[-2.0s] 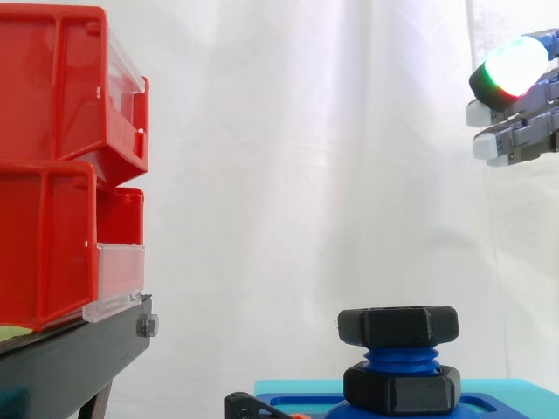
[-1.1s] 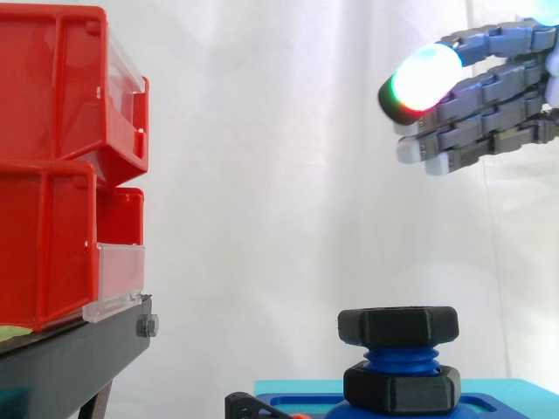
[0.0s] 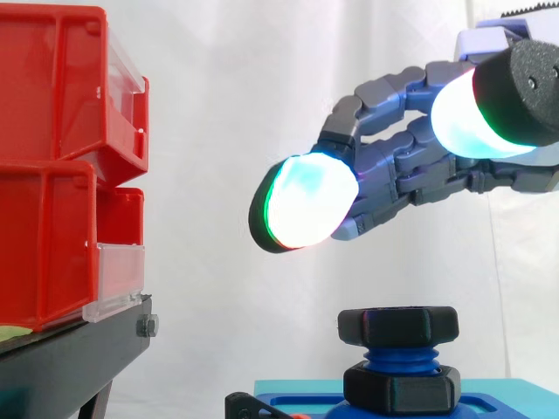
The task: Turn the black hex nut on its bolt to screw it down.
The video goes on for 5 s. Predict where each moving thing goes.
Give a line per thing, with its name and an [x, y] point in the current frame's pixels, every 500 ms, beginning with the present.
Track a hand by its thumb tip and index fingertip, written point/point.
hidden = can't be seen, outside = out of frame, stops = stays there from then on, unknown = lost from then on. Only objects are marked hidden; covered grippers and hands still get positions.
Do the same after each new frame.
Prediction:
five-fingered robot hand: [438, 124]/[277, 239] [438, 155]/[262, 268] [403, 251]/[232, 351] [395, 307]/[224, 391] [387, 279]/[223, 361] [389, 279]/[254, 355] [391, 283]/[287, 357] [393, 283]/[317, 356] [395, 279]/[336, 352] [394, 274]/[327, 344] [390, 244]/[330, 335]

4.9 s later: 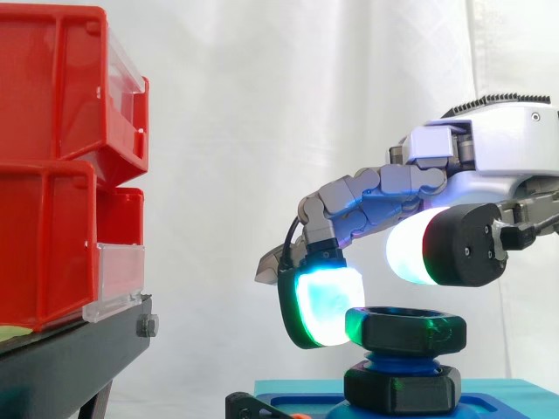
five-fingered robot hand: [390, 252]/[333, 340] [387, 210]/[319, 315] [384, 167]/[305, 291] [388, 155]/[302, 290] [402, 189]/[316, 325] [407, 214]/[325, 346] [402, 225]/[322, 343] [397, 232]/[321, 339] [393, 237]/[326, 338] [390, 228]/[322, 333] [385, 202]/[305, 320]

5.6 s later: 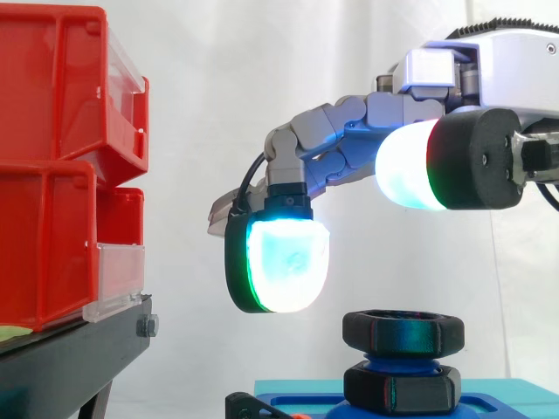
five-fingered robot hand: [380, 169]/[284, 305] [389, 192]/[292, 333] [394, 192]/[294, 336] [402, 220]/[300, 359] [404, 228]/[305, 362] [410, 239]/[317, 367] [409, 237]/[325, 354] [409, 234]/[334, 339] [410, 230]/[343, 325] [411, 213]/[338, 308] [412, 185]/[314, 292]

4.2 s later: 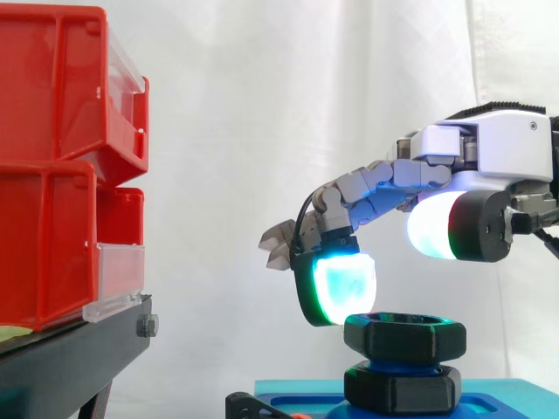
five-fingered robot hand: [411, 229]/[347, 319] [411, 203]/[332, 300] [416, 171]/[291, 292] [432, 191]/[281, 329] [439, 224]/[300, 355] [437, 238]/[317, 356] [438, 242]/[332, 350] [439, 239]/[344, 337] [443, 228]/[362, 325] [430, 187]/[324, 288] [413, 255]/[296, 355]

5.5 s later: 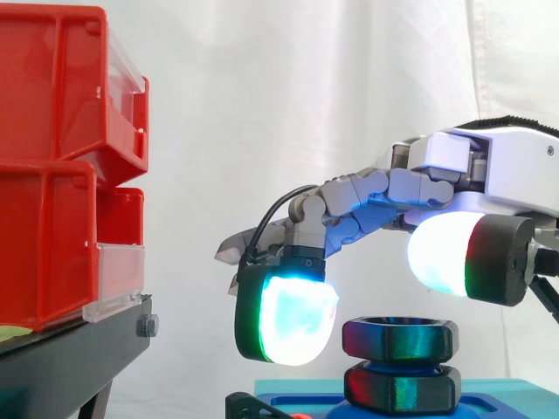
five-fingered robot hand: [412, 251]/[290, 358] [427, 262]/[298, 381] [424, 269]/[312, 383] [417, 270]/[314, 375] [417, 264]/[319, 362] [425, 244]/[323, 349] [417, 215]/[302, 338] [409, 187]/[281, 326] [404, 254]/[289, 398] [406, 256]/[324, 396] [404, 256]/[335, 386]

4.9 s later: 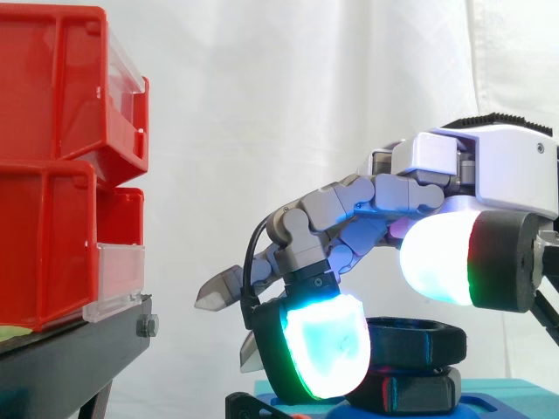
five-fingered robot hand: [405, 257]/[336, 390] [401, 251]/[329, 370] [411, 256]/[326, 351] [406, 201]/[311, 299] [403, 163]/[290, 268] [407, 197]/[263, 324] [422, 248]/[302, 384] [421, 257]/[315, 381] [422, 257]/[327, 362] [425, 252]/[337, 340] [425, 213]/[321, 296]

